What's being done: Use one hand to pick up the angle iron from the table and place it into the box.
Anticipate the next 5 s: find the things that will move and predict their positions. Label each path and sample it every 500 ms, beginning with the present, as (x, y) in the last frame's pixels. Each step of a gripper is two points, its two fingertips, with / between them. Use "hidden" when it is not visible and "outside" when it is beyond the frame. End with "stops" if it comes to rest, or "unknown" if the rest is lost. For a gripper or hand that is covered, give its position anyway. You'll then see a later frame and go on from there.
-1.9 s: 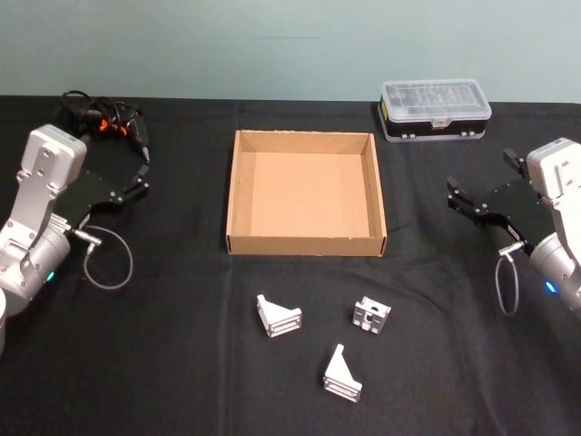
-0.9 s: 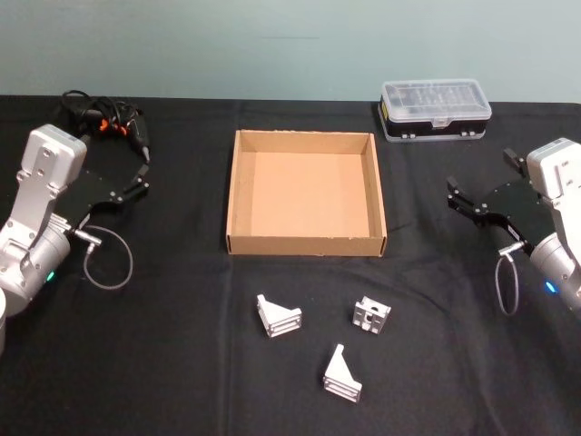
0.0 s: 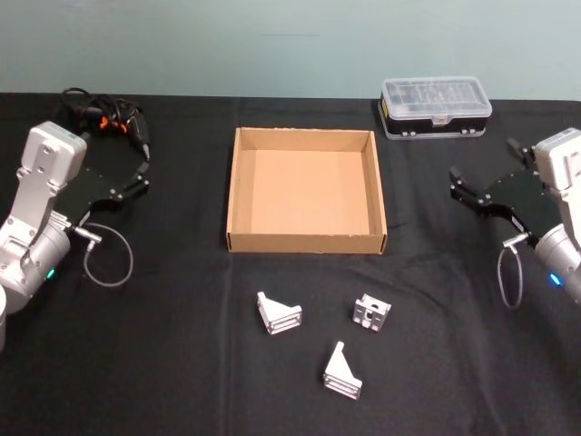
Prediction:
silver angle bracket with holes: (371, 314) (371, 314) (371, 314) (371, 314) (371, 314) (371, 314) (371, 314) (371, 314) (371, 314) (368, 307) (368, 230)
robot's right gripper: (454, 174)/(508, 146) (449, 161)/(503, 126) (400, 197)/(444, 149) (370, 252)/(404, 201) (359, 315)/(387, 262) (359, 331)/(384, 277) (354, 338)/(378, 285) (353, 336)/(372, 292) (358, 323)/(366, 304) (360, 317)/(362, 311) (362, 234)/(365, 228)

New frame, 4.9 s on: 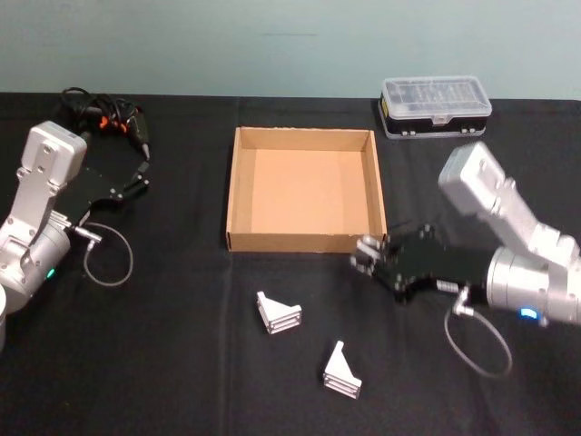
silver angle bracket with holes: (368, 255) (368, 130) (344, 134) (320, 139) (302, 145) (305, 158) (307, 173) stops
robot's right gripper: (360, 260)/(364, 254) (358, 137)/(362, 132) (331, 108)/(335, 103) (300, 132)/(304, 128) (293, 146)/(297, 142) (298, 155)/(301, 151) (293, 164)/(305, 149) (300, 147)/(330, 114) (331, 162)/(367, 115) (341, 225)/(372, 172) (336, 292)/(358, 232)

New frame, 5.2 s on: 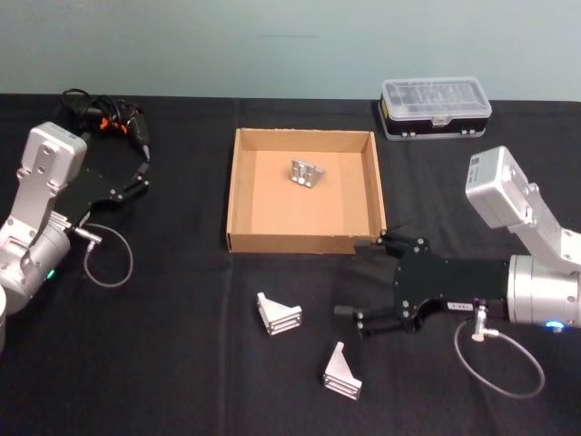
silver triangular angle bracket: (341, 375) (341, 375) (341, 375) (341, 375) (341, 375) (341, 375) (341, 375) (341, 375) (340, 371) (337, 365) (334, 358)
robot's right gripper: (340, 314)/(358, 251) (346, 348)/(357, 280) (344, 366)/(353, 299) (341, 391)/(347, 321) (341, 393)/(347, 324) (338, 399)/(344, 331) (335, 397)/(342, 331) (333, 399)/(340, 333) (334, 404)/(340, 340) (335, 390)/(339, 351) (329, 371)/(333, 332)

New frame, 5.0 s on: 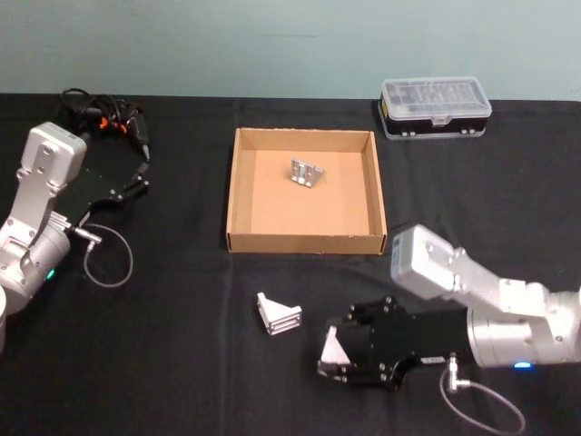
silver triangular angle bracket: (334, 358) (350, 267) (356, 203) (355, 183) (349, 181) (340, 184) (341, 192) stops
robot's right gripper: (329, 371)/(333, 332) (342, 272)/(352, 234) (351, 203)/(364, 170) (348, 190)/(362, 161) (341, 185)/(354, 158) (334, 187)/(347, 160) (332, 195)/(356, 150) (342, 187)/(368, 136) (332, 237)/(350, 175) (328, 324)/(332, 257) (321, 346)/(322, 282)

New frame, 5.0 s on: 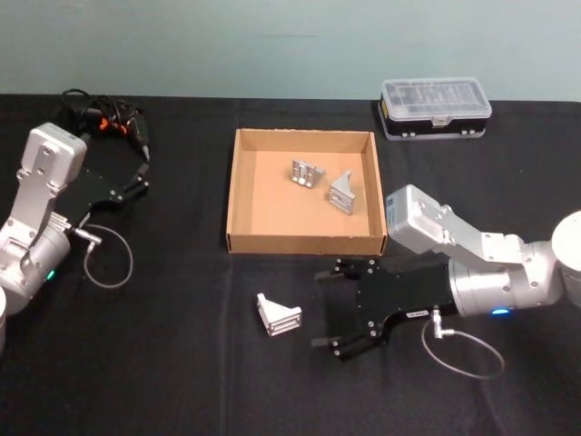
silver triangular angle bracket: (278, 316) (278, 316) (278, 316) (278, 316) (278, 316) (277, 314) (277, 307) (280, 280) (284, 235) (289, 190) (290, 189)
robot's right gripper: (319, 346)/(321, 282) (304, 348)/(306, 286) (296, 357)/(297, 296) (292, 348)/(293, 288) (292, 345)/(293, 287) (291, 330)/(292, 298) (293, 317)/(294, 311) (287, 300)/(287, 294) (300, 219)/(301, 212) (302, 196)/(303, 191) (301, 205)/(302, 200)

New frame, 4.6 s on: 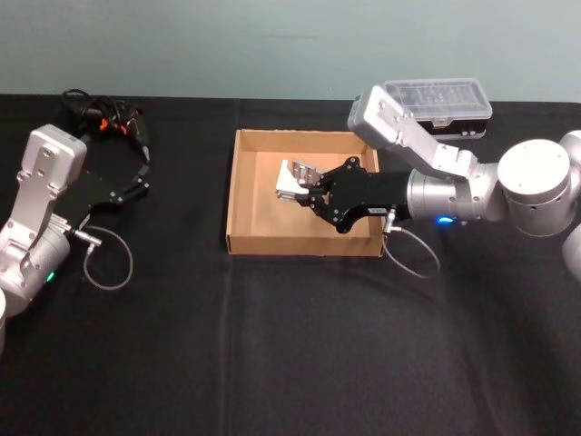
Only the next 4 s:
silver triangular angle bracket: (290, 183) (290, 190) (284, 203) (274, 223) stops
robot's right gripper: (301, 197)/(302, 192) (300, 205)/(302, 200) (297, 209)/(301, 198) (296, 205)/(309, 172) (364, 157)/(403, 115) (426, 176)/(475, 147) stops

